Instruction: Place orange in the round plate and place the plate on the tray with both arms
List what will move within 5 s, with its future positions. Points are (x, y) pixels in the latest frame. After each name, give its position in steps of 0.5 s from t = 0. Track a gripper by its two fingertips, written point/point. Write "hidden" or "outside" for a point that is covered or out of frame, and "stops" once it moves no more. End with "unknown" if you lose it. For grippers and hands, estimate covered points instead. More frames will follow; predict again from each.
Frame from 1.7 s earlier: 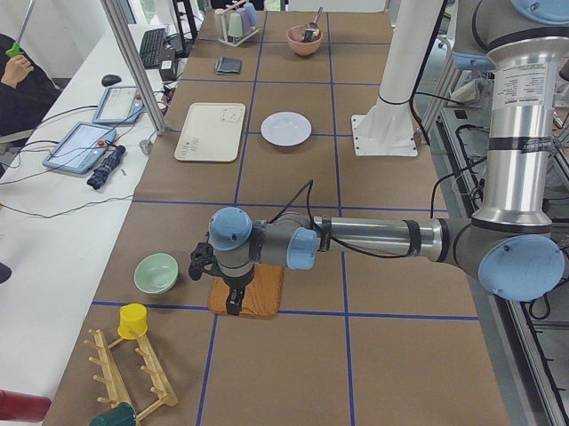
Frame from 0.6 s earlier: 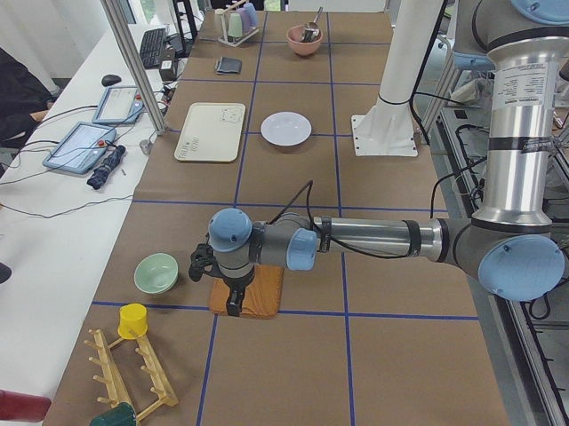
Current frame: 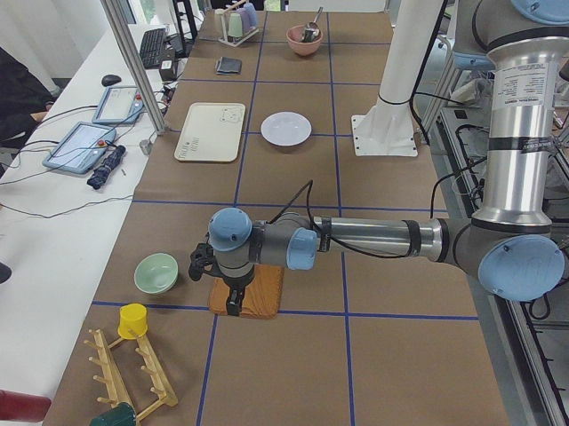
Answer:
orange: hidden hidden hidden (238, 258) (238, 258) (238, 258) (238, 258) (238, 258) (234, 229) (228, 196) (244, 171)
robot's left gripper: (238, 309)/(246, 278) (237, 307)/(245, 276) (231, 282)/(240, 253) (237, 257)/(242, 232) (238, 259)/(242, 235) (237, 265)/(241, 242) (236, 267)/(241, 244) (235, 269)/(241, 247) (236, 262)/(240, 245) (227, 209)/(230, 193) (249, 148)/(249, 135)

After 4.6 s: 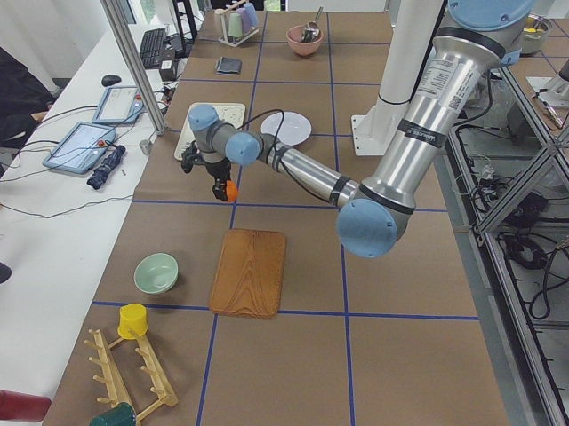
orange: (228, 191) (246, 168) (265, 145) (281, 126) (284, 130) (286, 132) hidden hidden hidden hidden (286, 132)
robot's left gripper: (226, 198)/(229, 183) (255, 143)/(254, 131) (277, 133)/(274, 122) (283, 134)/(282, 122) (288, 137)/(287, 126) (284, 136)/(282, 121) (257, 146)/(254, 129) (217, 177)/(218, 159) (203, 199)/(210, 182) (203, 206)/(209, 188) (202, 210)/(208, 192)
robot's right gripper: (285, 7)/(285, 0) (286, 8)/(286, 1) (286, 8)/(286, 1) (286, 8)/(286, 1) (285, 8)/(285, 1) (278, 5)/outside (263, 25)/(264, 21) (258, 57)/(262, 56) (262, 81)/(268, 82) (270, 94)/(276, 97) (277, 104)/(281, 107)

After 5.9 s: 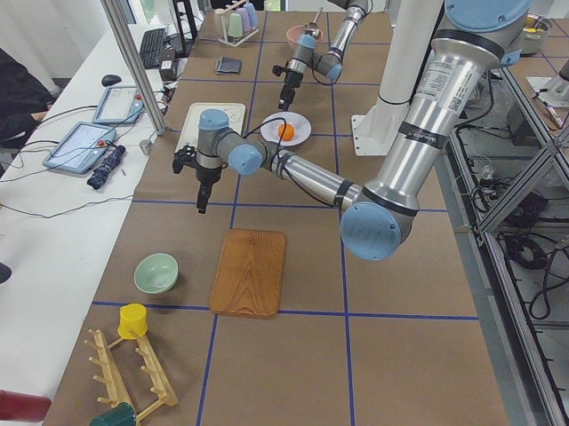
orange: (286, 132) (286, 132) (286, 133) (285, 134) (280, 135) (273, 135) (258, 133) (223, 124) (198, 125) (201, 127) (204, 130)
white round plate: (285, 129) (285, 129) (285, 129) (285, 130) (282, 130) (277, 130) (264, 128) (229, 120) (205, 122) (208, 124) (211, 126)
robot's right gripper: (280, 108)/(285, 110) (280, 111)/(285, 112) (284, 115)/(289, 117) (285, 118)/(290, 120) (284, 119)/(289, 121) (283, 122)/(285, 122) (273, 115)/(274, 116) (235, 109)/(236, 110) (216, 111)/(217, 111) (220, 115)/(223, 116) (226, 100)/(236, 97)

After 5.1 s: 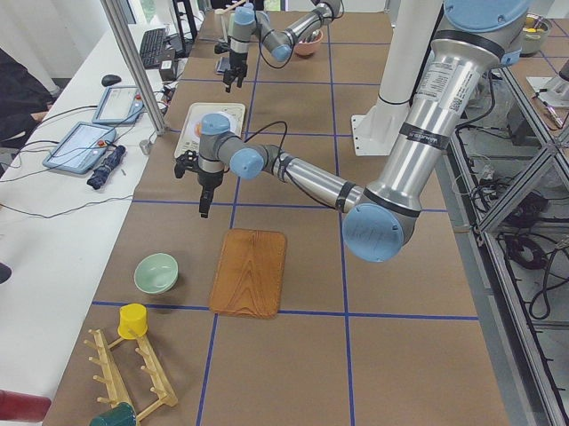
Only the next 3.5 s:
robot's left gripper: (204, 217)/(210, 199) (205, 220)/(213, 201) (209, 255)/(220, 232) (228, 298)/(238, 268) (246, 313)/(253, 282) stops
robot's right gripper: (228, 92)/(238, 87) (243, 43)/(247, 32) (261, 5)/outside (280, 6)/outside stops

